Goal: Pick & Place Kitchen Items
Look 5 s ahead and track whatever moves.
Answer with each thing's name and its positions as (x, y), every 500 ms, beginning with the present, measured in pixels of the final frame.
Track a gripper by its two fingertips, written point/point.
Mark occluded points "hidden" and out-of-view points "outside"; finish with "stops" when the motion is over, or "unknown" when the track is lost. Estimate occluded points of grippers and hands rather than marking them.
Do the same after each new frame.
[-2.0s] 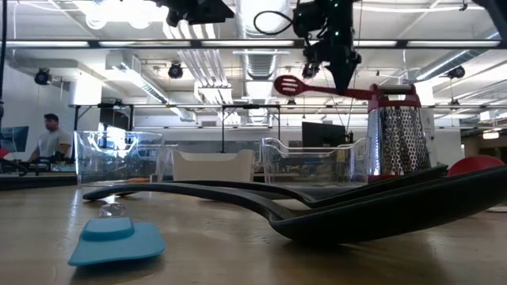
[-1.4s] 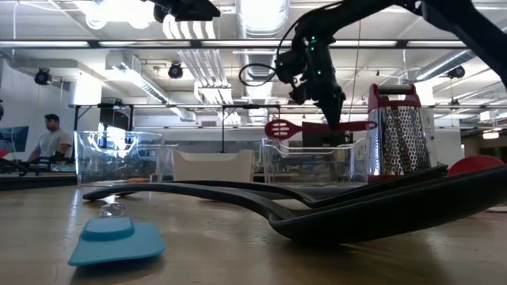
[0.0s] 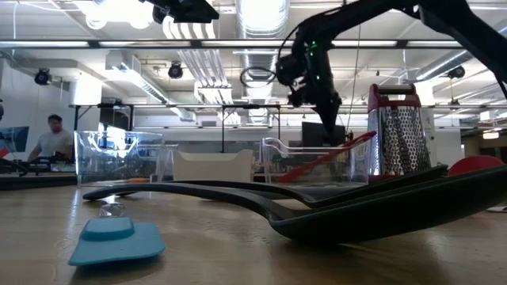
robot's left gripper: (211, 22)/(219, 18) (209, 31)/(216, 28) (206, 39)/(212, 38) (199, 53)/(203, 53) (193, 74)/(195, 71) (198, 96)/(198, 93) (206, 118)/(206, 115) (238, 131)/(239, 127) (257, 149)/(266, 142) (265, 175)/(275, 171) (273, 197)/(284, 196)
robot's right gripper: (329, 132)/(329, 132) (325, 74)/(326, 74) (359, 17)/(359, 19) outside/(390, 3) (383, 24)/(382, 27) (369, 27)/(369, 30) (356, 63)/(356, 65) (355, 73)/(355, 74) (353, 72)/(353, 73) stops

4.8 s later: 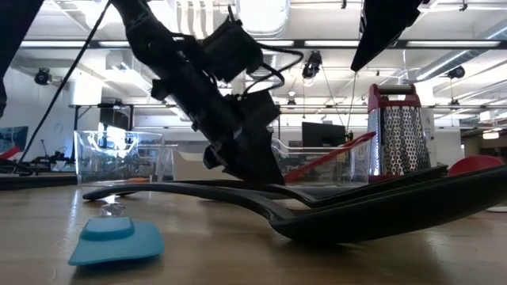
clear plastic utensil: hidden hidden hidden hidden hidden (234, 116) (226, 135) (218, 154) hidden hidden hidden
robot's left gripper: (269, 189)/(280, 186) (275, 198)/(283, 200) (278, 194)/(281, 195) (279, 129)/(281, 128) (249, 102)/(250, 102) (237, 109)/(238, 110) (223, 126)/(224, 126) (221, 155)/(222, 155) (221, 163)/(222, 163) (213, 150)/(218, 151) (209, 106)/(209, 101)

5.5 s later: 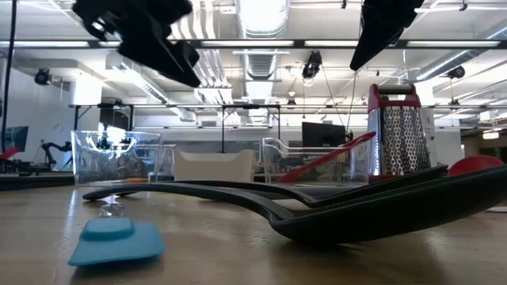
blue spatula with clear handle: (116, 237) (116, 237) (116, 237) (116, 237) (118, 237) (128, 240) (134, 242) (136, 242) (131, 238) (121, 233) (106, 184)
robot's left gripper: (196, 85)/(179, 76) (166, 79)/(133, 62) (139, 129)/(69, 109) (143, 194)/(63, 189) (125, 265)/outside outside outside (135, 190)/(49, 192) (176, 253)/outside outside (115, 236)/(97, 239)
robot's right gripper: (353, 68)/(353, 69) (350, 68)/(350, 69) (344, 62)/(344, 63) stops

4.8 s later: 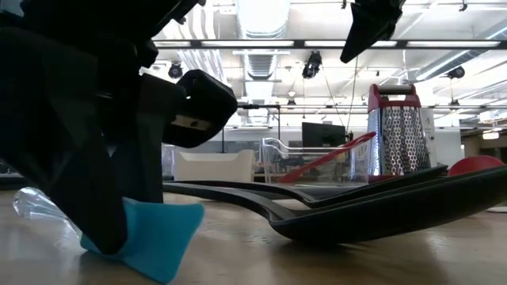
blue spatula with clear handle: (116, 230) (92, 114) (128, 51) (149, 65) (144, 100) (137, 129) (130, 156) (130, 173) (130, 176) stops
robot's left gripper: outside (94, 118)/(80, 117) (160, 54)/(157, 55) (179, 62)/(180, 62) (161, 106)/(163, 106) (154, 135)/(156, 135) (145, 159)/(147, 159) (143, 176)/(145, 177) (143, 176)/(148, 177) (151, 141)/(161, 142) (180, 76)/(186, 69)

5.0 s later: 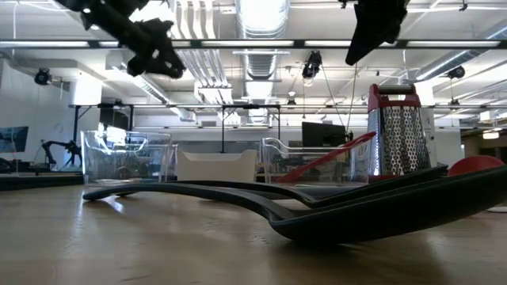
red spoon with metal neck: (480, 173) (480, 173) (480, 173) (480, 173) (480, 173) (480, 173) (473, 173) (450, 149) (440, 76) (412, 61) (380, 72)
robot's left gripper: (180, 76)/(186, 69) (206, 35)/(205, 26) (198, 64)/(197, 58) (197, 67)/(196, 61) (197, 66)/(197, 60) (198, 65)/(197, 59) (198, 65)/(197, 59) (198, 66)/(197, 60) (198, 66)/(197, 60) (198, 67)/(197, 61) (198, 70)/(197, 64)
robot's right gripper: (349, 63)/(350, 64) (429, 61)/(431, 63) (492, 100)/(499, 101) outside outside (495, 205)/outside (502, 206)/outside (497, 156)/outside (474, 70)/(481, 69) (413, 65)/(416, 65) (379, 76)/(381, 76)

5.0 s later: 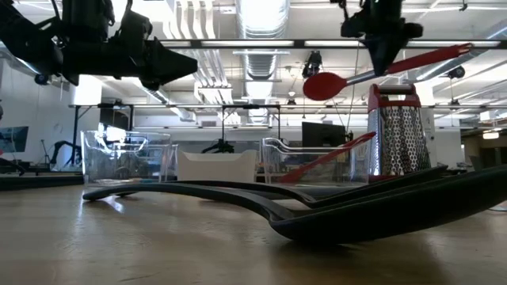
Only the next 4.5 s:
red spoon with metal neck: (380, 72) (349, 99) (337, 125) (333, 146) (331, 151) stops
robot's right gripper: (379, 76)/(381, 76) (350, 100)/(352, 100) (340, 124)/(342, 124) (338, 144)/(339, 144) (337, 139)/(340, 138) (324, 92)/(329, 95) (328, 0)/(330, 8) outside outside/(443, 3) (427, 75)/(430, 77)

